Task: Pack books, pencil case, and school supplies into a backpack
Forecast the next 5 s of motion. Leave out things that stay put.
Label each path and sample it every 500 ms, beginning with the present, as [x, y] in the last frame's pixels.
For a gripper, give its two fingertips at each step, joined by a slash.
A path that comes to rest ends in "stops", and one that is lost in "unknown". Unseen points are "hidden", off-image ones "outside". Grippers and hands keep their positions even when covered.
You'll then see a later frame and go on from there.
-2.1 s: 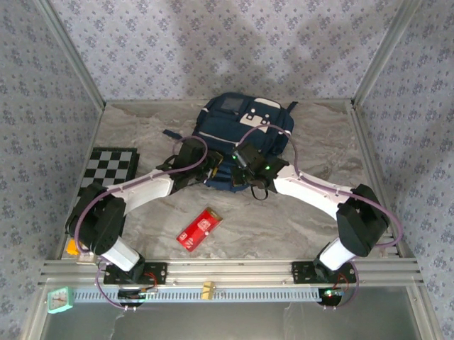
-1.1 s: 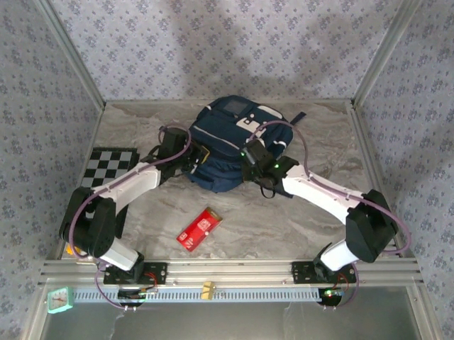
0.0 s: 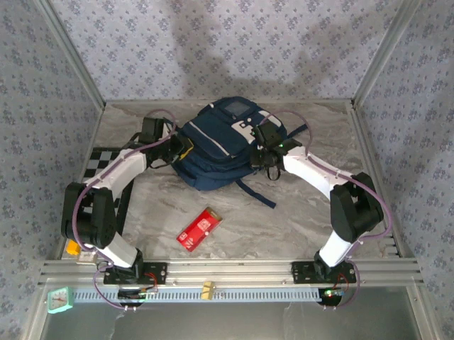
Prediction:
navy blue backpack: [227, 144] [227, 144] [228, 143] [235, 146] [242, 149] stops
robot's left gripper: [173, 151]/[178, 147] [180, 157]/[189, 150] [183, 155]/[194, 148] [180, 145]/[194, 139] [184, 153]/[210, 148] [191, 151]/[218, 146] [194, 152]/[221, 147] [191, 153]/[217, 147] [183, 153]/[202, 150] [194, 149]/[207, 149] [197, 147]/[200, 147]
robot's right gripper: [270, 154]/[271, 154] [253, 141]/[268, 144] [249, 143]/[253, 144] [256, 142]/[256, 142] [256, 142]/[256, 142] [256, 140]/[256, 141] stops

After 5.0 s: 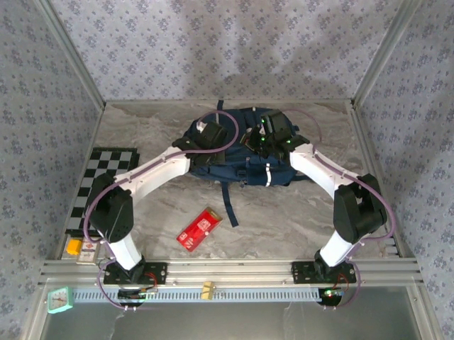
navy blue backpack: [242, 148] [243, 149] [243, 149] [240, 149] [236, 149] [238, 152] [247, 156] [247, 156] [246, 152] [244, 147] [243, 147]
robot's left gripper: [197, 147]/[200, 147] [192, 148]/[193, 148] [211, 156]/[212, 156] [220, 162]/[221, 162] [222, 162]/[222, 162] [215, 165]/[215, 165] [196, 164]/[197, 164] [202, 167]/[202, 167] [202, 162]/[203, 162] [193, 155]/[198, 156] [166, 188]/[182, 188]
robot's right gripper: [254, 138]/[255, 138] [258, 139]/[258, 139] [261, 129]/[263, 131] [263, 139]/[272, 148] [255, 151]/[257, 153] [269, 156]/[269, 156] [281, 148]/[288, 155] [281, 160]/[284, 166] [291, 151]/[291, 151] [285, 144]/[289, 149] [263, 169]/[278, 176]

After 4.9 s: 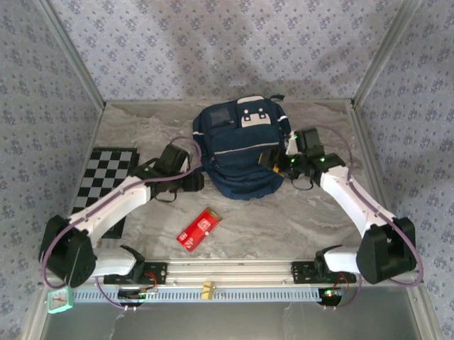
flat red stationery pack: [199, 229] [199, 229] [199, 229] [198, 229] [198, 229] [197, 229] [196, 227] [205, 213] [250, 179] [294, 144] [294, 151]
robot's left gripper: [169, 178]/[185, 179] [159, 217]/[174, 214] [162, 227]/[172, 224] [164, 230]/[171, 228] [164, 230]/[169, 228] [163, 230]/[169, 228] [162, 230]/[169, 228] [154, 211]/[165, 208] [162, 159]/[177, 159] [209, 146]/[225, 160] [217, 140]/[228, 155]
robot's right gripper: [272, 159]/[285, 167] [231, 207]/[248, 208] [220, 207]/[236, 208] [213, 208]/[229, 210] [210, 204]/[224, 206] [216, 205]/[221, 206] [219, 205]/[220, 205] [219, 186]/[219, 186] [278, 139]/[278, 139] [329, 140]/[329, 141] [329, 149]/[329, 149]

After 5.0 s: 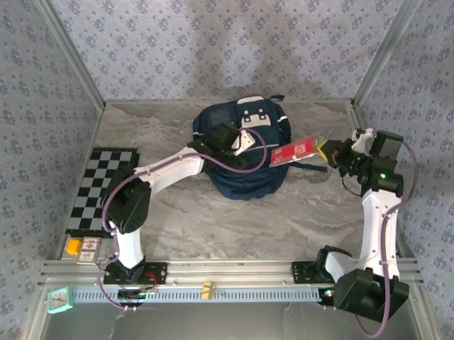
flat red stationery pack: [294, 151] [291, 154] [268, 153] [249, 146] [243, 148] [240, 149] hidden hidden hidden hidden hidden
robot's left gripper: [217, 140]/[228, 155] [223, 138]/[224, 139] [224, 132]/[224, 132] [224, 129]/[224, 129] [223, 129]/[223, 129] [223, 129]/[223, 129] [223, 129]/[223, 129] [222, 134]/[230, 140] [173, 146]/[188, 143] [188, 151]/[199, 144] [200, 147]/[209, 142]
robot's right gripper: [329, 148]/[329, 149] [327, 152]/[327, 152] [300, 142]/[300, 143] [277, 139]/[277, 139] [267, 140]/[271, 145] [276, 153]/[278, 154] [269, 147]/[269, 147] [286, 151]/[291, 153] [268, 172]/[277, 176] [265, 168]/[274, 173] [267, 165]/[276, 171]

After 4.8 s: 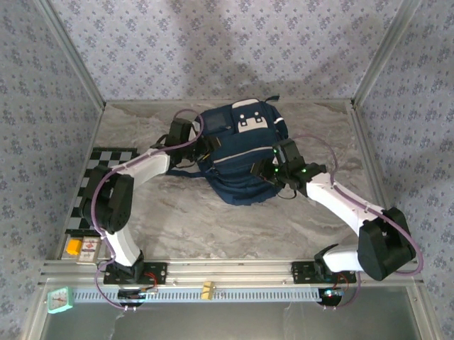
robot's left gripper: [198, 148]/[207, 143] [202, 149]/[207, 146] [209, 151]/[209, 151] [213, 155]/[213, 155] [216, 155]/[217, 155] [218, 154]/[219, 153] [219, 153]/[219, 153] [218, 152]/[218, 152] [208, 153]/[208, 153] [205, 139]/[205, 139] [182, 153]/[191, 144]
robot's right gripper: [266, 166]/[275, 171] [271, 164]/[279, 170] [285, 151]/[295, 158] [288, 159]/[304, 163] [252, 172]/[262, 172] [247, 166]/[255, 168] [253, 167]/[257, 168] [255, 167]/[256, 167] [275, 169]/[275, 169] [250, 169]/[250, 169] [244, 167]/[244, 167]

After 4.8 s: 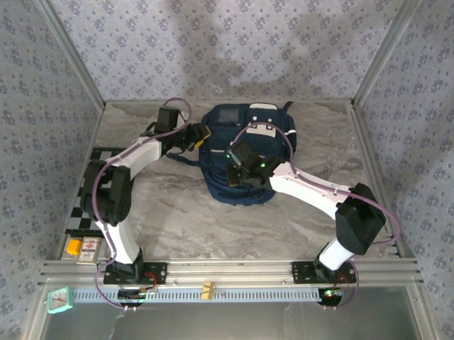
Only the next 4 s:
navy blue backpack: [245, 152] [245, 152] [245, 152] [242, 152] [236, 153] [233, 150] stops
robot's left gripper: [190, 140]/[199, 133] [194, 161]/[203, 150] [202, 159]/[205, 155] [193, 155]/[193, 155] [177, 146]/[178, 146] [179, 145]/[180, 145] [116, 159]/[142, 152] [107, 175]/[133, 171] [112, 172]/[137, 168]
robot's right gripper: [244, 168]/[244, 168] [244, 168]/[244, 168] [244, 167]/[244, 167] [259, 173]/[259, 173] [259, 173]/[259, 173] [268, 162]/[273, 161] [316, 156]/[343, 164] [332, 174]/[356, 186] [315, 162]/[339, 168]

